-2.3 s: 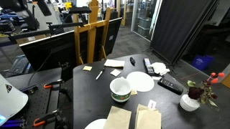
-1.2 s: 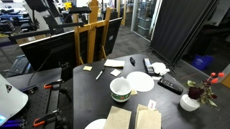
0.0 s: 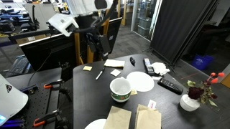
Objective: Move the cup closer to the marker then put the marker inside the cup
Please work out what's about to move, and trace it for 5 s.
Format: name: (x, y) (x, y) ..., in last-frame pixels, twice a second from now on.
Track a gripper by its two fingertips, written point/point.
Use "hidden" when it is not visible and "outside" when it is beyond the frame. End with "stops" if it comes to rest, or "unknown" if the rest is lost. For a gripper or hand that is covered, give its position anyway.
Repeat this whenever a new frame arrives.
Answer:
white cup with green pattern: (121, 90) (121, 90) (121, 90) (121, 90) (121, 90) (121, 90) (121, 90) (121, 90) (120, 89) (119, 88) (117, 86)
gripper: (106, 59)/(95, 52) (109, 72)/(98, 64) (110, 78)/(99, 70) (110, 78)/(99, 70) (112, 79)/(100, 72) (119, 83)/(106, 77) (121, 86)/(108, 81) (117, 88)/(106, 83) (113, 87)/(110, 86) (113, 87)/(111, 86) (109, 84)/(108, 84)

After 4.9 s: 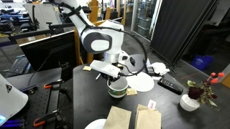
white cup with green pattern: (118, 87) (113, 83) (109, 81) stops
gripper: (110, 85)/(109, 84) (104, 81)/(103, 80) (101, 81)/(97, 79) (102, 80)/(92, 76) (104, 74)/(93, 71) (105, 66)/(92, 66) (105, 59)/(93, 60) (106, 59)/(93, 59) (108, 60)/(96, 61) (109, 64)/(98, 64) (108, 67)/(96, 67)

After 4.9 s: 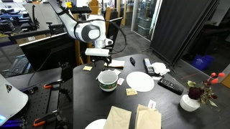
marker with black cap: (100, 74) (100, 74) (100, 74) (100, 74) (100, 72) (100, 71) (100, 67) (102, 64) (103, 65) (106, 67) (107, 70)
gripper: (108, 67)/(96, 66) (108, 67)/(97, 67) (107, 69)/(96, 68) (105, 71)/(96, 71) (102, 71)/(100, 71) (101, 70)/(100, 70) (103, 63)/(101, 64) (103, 62)/(102, 62) (106, 62)/(104, 62) (108, 63)/(106, 63) (109, 64)/(107, 64)

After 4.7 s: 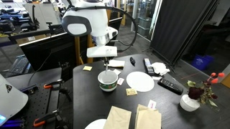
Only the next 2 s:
marker with black cap: (107, 68) (108, 73) (109, 76) stops
gripper: (109, 63)/(106, 63) (110, 65)/(107, 65) (113, 66)/(103, 66) (114, 62)/(100, 63) (112, 55)/(99, 57)

